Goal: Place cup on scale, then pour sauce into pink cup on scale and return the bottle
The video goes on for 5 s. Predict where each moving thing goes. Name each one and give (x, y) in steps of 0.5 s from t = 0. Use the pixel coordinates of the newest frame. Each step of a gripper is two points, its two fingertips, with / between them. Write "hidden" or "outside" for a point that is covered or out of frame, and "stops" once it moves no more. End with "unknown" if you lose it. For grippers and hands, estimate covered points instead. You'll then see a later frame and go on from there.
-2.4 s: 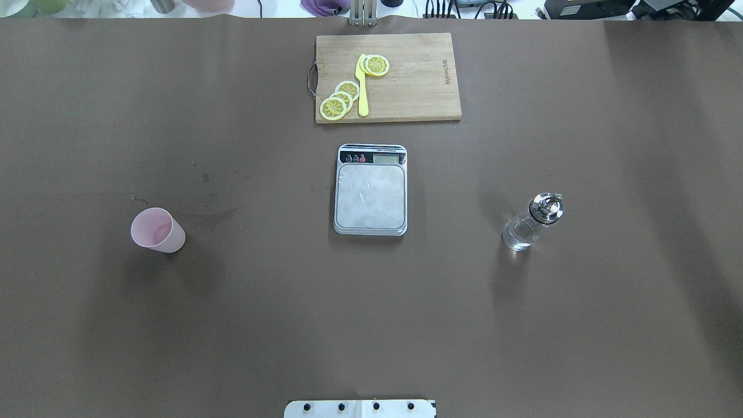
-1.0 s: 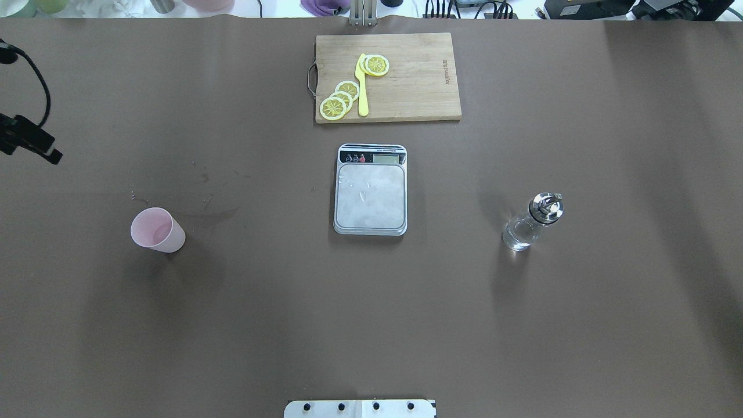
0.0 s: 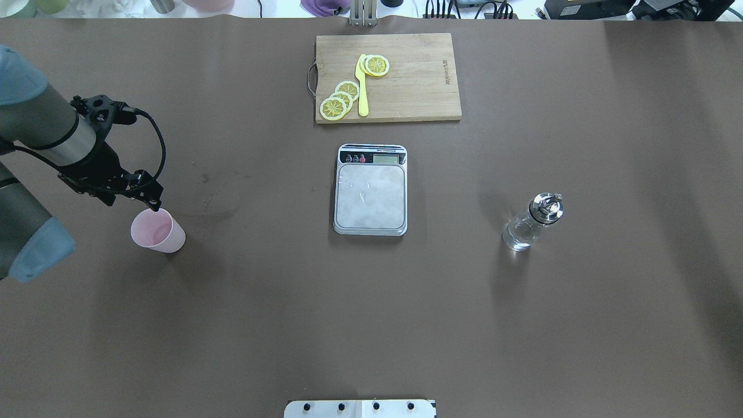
pink plastic cup: (158, 230) (158, 230) (161, 229) (203, 208) (259, 189) (325, 180) (360, 180) (369, 184) stops
robot's left gripper: (114, 200)/(156, 205) (117, 209)/(156, 214) (131, 220)/(157, 224) (163, 220)/(164, 220) (240, 186)/(241, 186) (312, 178)/(314, 178) (341, 178)/(343, 178) (349, 183)/(350, 183) (344, 180)/(359, 180) (306, 161)/(348, 159) (187, 135)/(229, 136)

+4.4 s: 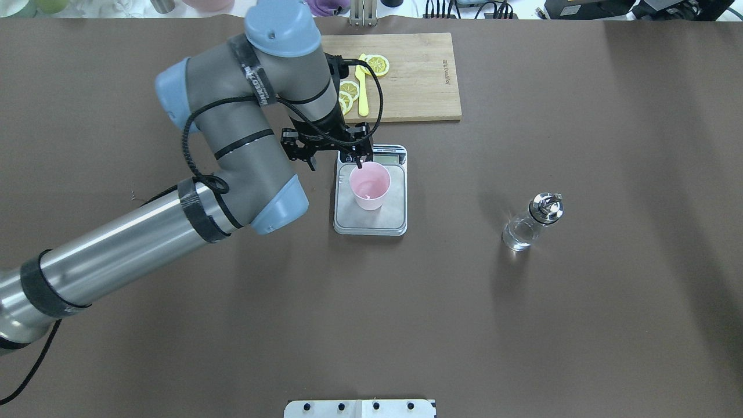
robot's left gripper: (315, 165)/(356, 163) (205, 138)/(248, 138) (119, 125)/(161, 131) (103, 120)/(145, 125) (98, 118)/(141, 123) (100, 118)/(143, 123) (99, 118)/(142, 123) (95, 116)/(137, 121) stops
robot's right gripper: outside outside (696, 194)/(716, 169) (684, 229)/(696, 196) (647, 234)/(664, 202) (580, 248)/(598, 214) (539, 242)/(558, 207) (532, 239)/(552, 204) (531, 237)/(551, 203) (536, 238)/(557, 205) (536, 230)/(558, 197)

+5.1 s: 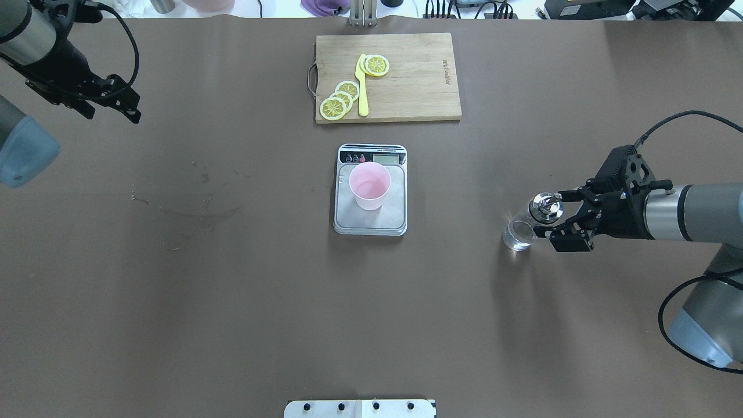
glass bottle with metal spout: (533, 222) (533, 222) (533, 222) (531, 220) (530, 218) (531, 220) (529, 216) (526, 205) (510, 188) (491, 169) (464, 178)
robot's left gripper: (93, 113)/(136, 118) (93, 114)/(137, 118) (93, 114)/(137, 118) (93, 114)/(137, 118) (93, 113)/(137, 117) (93, 111)/(137, 115) (92, 111)/(136, 115) (93, 111)/(136, 115) (93, 112)/(137, 116) (92, 112)/(136, 116) (75, 104)/(122, 109)
robot's right gripper: (535, 230)/(557, 198) (519, 234)/(540, 202) (523, 237)/(542, 205) (516, 226)/(537, 196) (510, 232)/(530, 202) (513, 236)/(531, 206) (508, 225)/(524, 200) (502, 209)/(518, 188) (492, 189)/(510, 168) (467, 169)/(489, 150) (438, 177)/(465, 158)

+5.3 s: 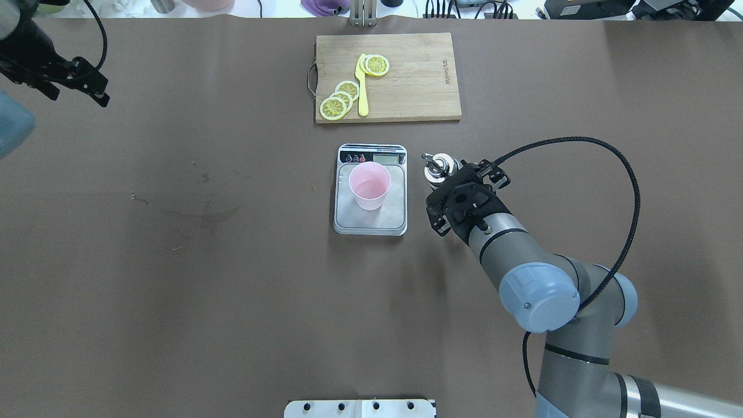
glass bottle with metal spout: (449, 186) (449, 186) (451, 187) (453, 188) (455, 189) (452, 183) (447, 175) (446, 170) (451, 167) (456, 170) (475, 171)
robot's left gripper: (57, 95)/(104, 102) (12, 89)/(57, 102) outside outside outside outside outside stops
robot's right gripper: (436, 185)/(462, 163) (432, 188)/(454, 165) (434, 196)/(452, 170) (440, 196)/(455, 168) (446, 199)/(457, 169) (437, 191)/(444, 159) (438, 184)/(442, 151) (452, 184)/(451, 151) (457, 182)/(455, 148) (447, 181)/(450, 148) (456, 189)/(467, 157)

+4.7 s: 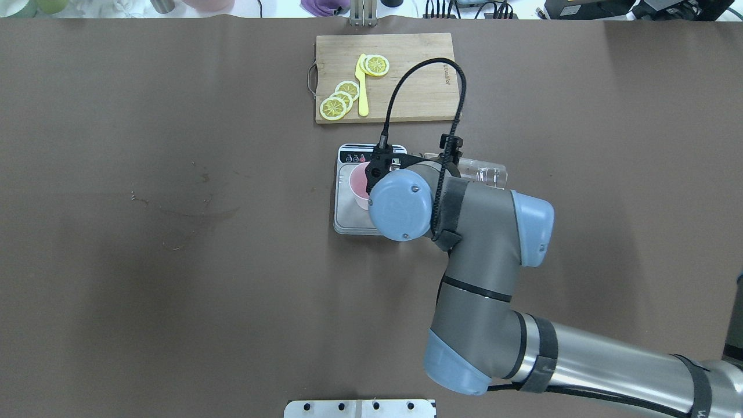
glass bottle with metal spout: (457, 172) (487, 170) (526, 170) (566, 169) (587, 167) (600, 168) (604, 171) (604, 174) (607, 175) (613, 179) (616, 181)
robot's right gripper: (448, 186)/(455, 154) (467, 192)/(481, 160) (506, 180)/(526, 151) (542, 179)/(563, 153) (563, 171)/(583, 148) (576, 174)/(594, 153) (579, 175)/(597, 154) (580, 177)/(597, 158) (585, 177)/(601, 157) (599, 185)/(618, 162) (649, 203)/(667, 172)

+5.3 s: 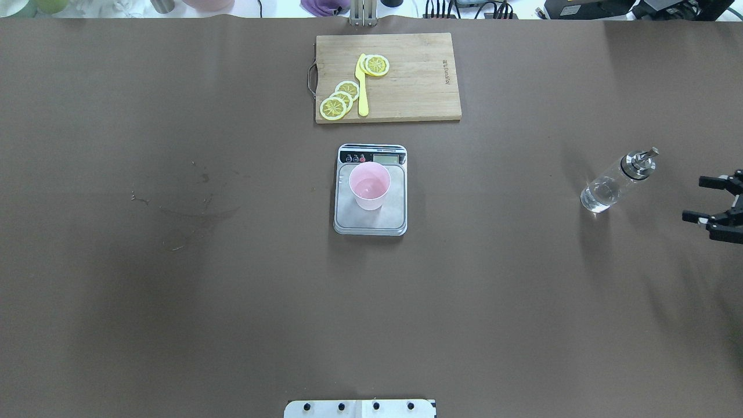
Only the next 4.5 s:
robot's right gripper: (681, 213)/(698, 182) (740, 205)/outside outside outside outside outside outside stops

